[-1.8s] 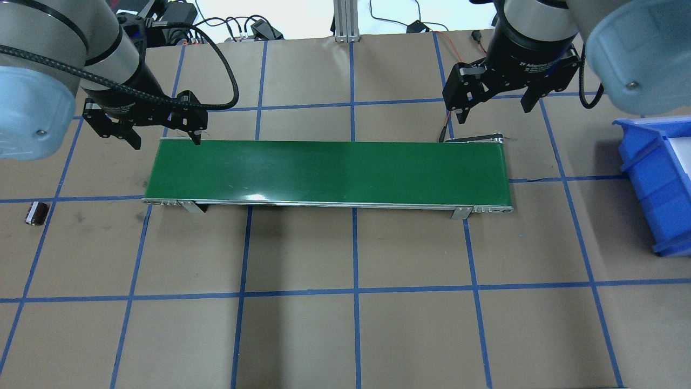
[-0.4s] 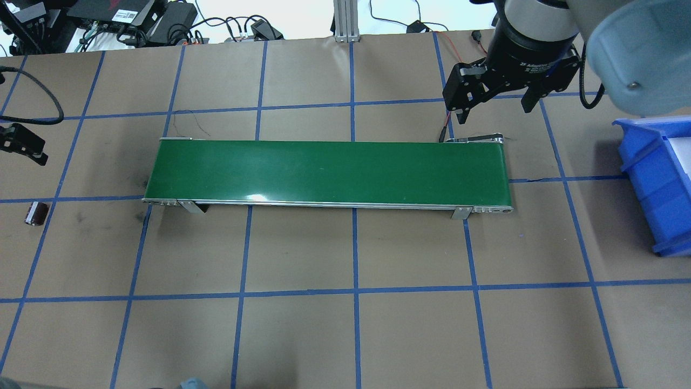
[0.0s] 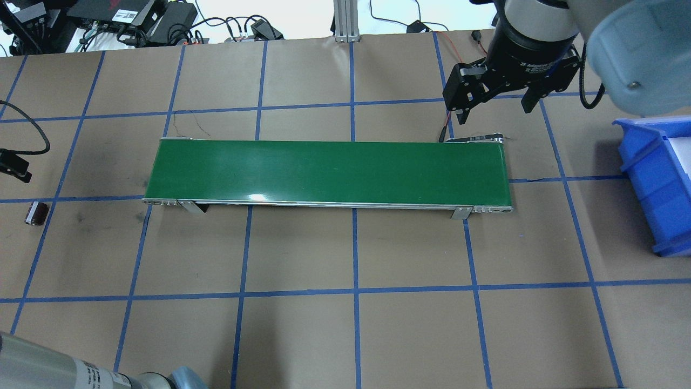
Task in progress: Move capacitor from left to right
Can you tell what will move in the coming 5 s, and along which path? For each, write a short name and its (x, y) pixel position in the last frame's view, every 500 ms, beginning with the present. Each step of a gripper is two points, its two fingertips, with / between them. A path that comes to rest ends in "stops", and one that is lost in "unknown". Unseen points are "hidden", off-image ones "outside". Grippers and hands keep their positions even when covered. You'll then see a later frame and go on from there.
small dark capacitor: (37, 213) (37, 213) (36, 213) (30, 213) (25, 202) (55, 160) (129, 127) (159, 130) (166, 140) (168, 144) (179, 148)
robot's left gripper: outside/(26, 176) (2, 201)/(40, 202) (7, 212)/(43, 212) (21, 221)/(38, 221) (11, 214)/(25, 213) (39, 163)/(54, 163) (130, 129)/(145, 130) (153, 136)/(166, 137) (157, 146)/(171, 147) (162, 152)/(175, 152) (162, 151)/(178, 151)

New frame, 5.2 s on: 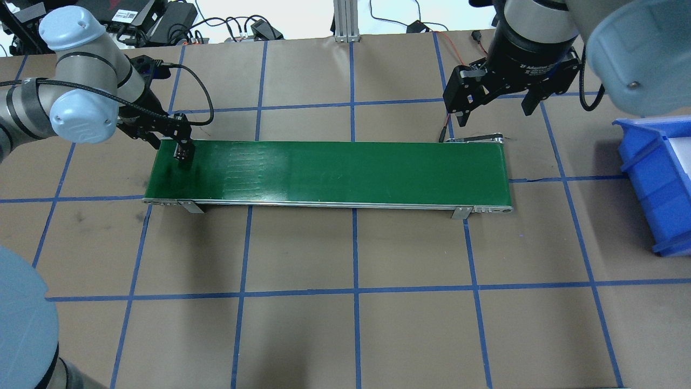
small dark capacitor: (184, 149) (219, 149) (229, 149) (241, 149) (262, 150) (280, 150) (297, 150) (315, 150) (334, 151) (353, 151) (371, 151)
robot's left gripper: (161, 146)/(184, 147) (148, 132)/(189, 132) (84, 112)/(137, 116) (58, 106)/(116, 112) (50, 100)/(110, 106) (38, 101)/(99, 108) outside/(51, 113) (0, 107)/(57, 106) (16, 103)/(73, 104) (53, 93)/(108, 99) (52, 94)/(107, 102)
robot's right gripper: (462, 121)/(522, 111) (461, 121)/(521, 111) (442, 124)/(492, 116) (435, 138)/(478, 136) (440, 149)/(479, 149) (439, 149)/(478, 150) (439, 142)/(479, 143) (439, 141)/(479, 142) (437, 138)/(476, 138) (435, 139)/(473, 139) (431, 140)/(470, 139)

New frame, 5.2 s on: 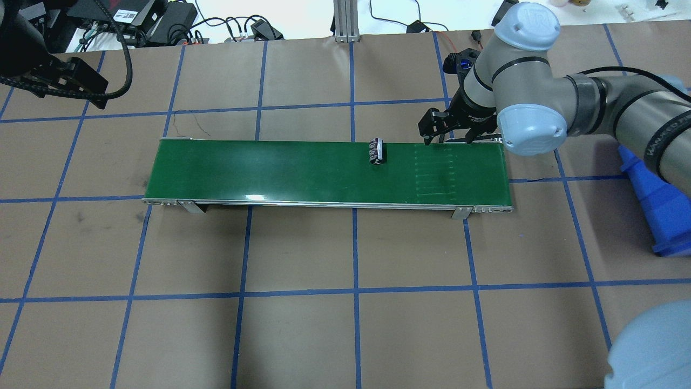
small dark capacitor: (377, 151) (396, 151) (417, 151) (435, 152) (461, 142) (543, 112) (637, 104) hidden hidden hidden (689, 169)
robot's left gripper: (47, 92)/(103, 102) (50, 91)/(104, 106) (69, 89)/(120, 103) (69, 87)/(121, 102) (70, 88)/(121, 102) (96, 89)/(144, 102) (102, 88)/(151, 101) (109, 89)/(158, 102) (124, 90)/(172, 101) (141, 99)/(192, 104) (147, 123)/(199, 121)
robot's right gripper: (429, 140)/(467, 139) (424, 139)/(463, 139) (416, 141)/(456, 140) (424, 148)/(452, 146) (443, 151)/(456, 149) (524, 109)/(540, 105) (664, 110)/(681, 105) outside outside (682, 119)/outside (587, 112)/(639, 96)

